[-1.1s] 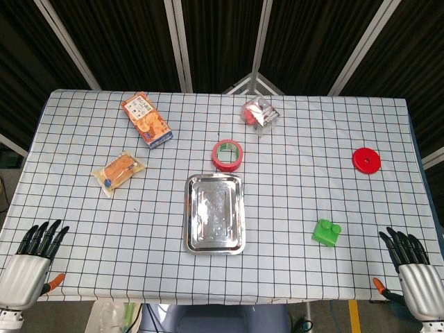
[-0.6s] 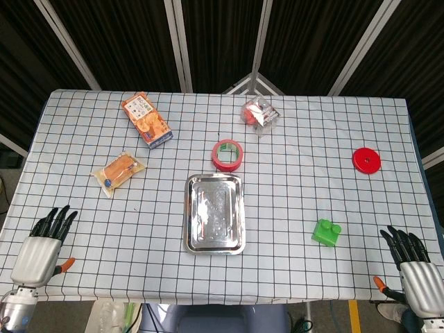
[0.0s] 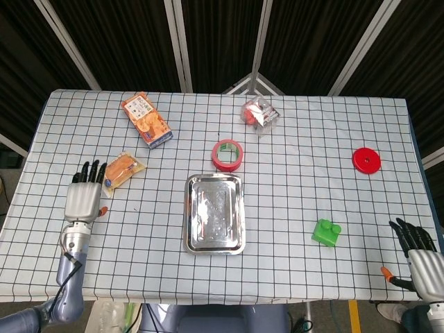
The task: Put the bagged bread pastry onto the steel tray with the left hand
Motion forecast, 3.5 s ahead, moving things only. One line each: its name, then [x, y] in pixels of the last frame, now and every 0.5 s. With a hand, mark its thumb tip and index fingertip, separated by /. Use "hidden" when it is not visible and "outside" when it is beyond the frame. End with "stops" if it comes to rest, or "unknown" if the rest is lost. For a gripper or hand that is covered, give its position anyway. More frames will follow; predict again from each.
bagged bread pastry: [119, 172] [119, 172] [124, 173] [127, 176] [152, 171] [203, 184] [222, 196] [223, 197]
left robot hand: [106, 208]/[105, 163] [109, 198]/[109, 154] [117, 195]/[121, 155] [121, 193]/[123, 161] [143, 190]/[150, 157] [189, 202]/[204, 168] [207, 215]/[227, 178] [210, 218]/[230, 179]
right robot hand: [382, 268]/[389, 222] [385, 264]/[392, 218] [384, 263]/[393, 218] [384, 263]/[391, 218] [383, 263]/[391, 217] [389, 262]/[398, 216] [392, 263]/[402, 217] [388, 264]/[398, 219]

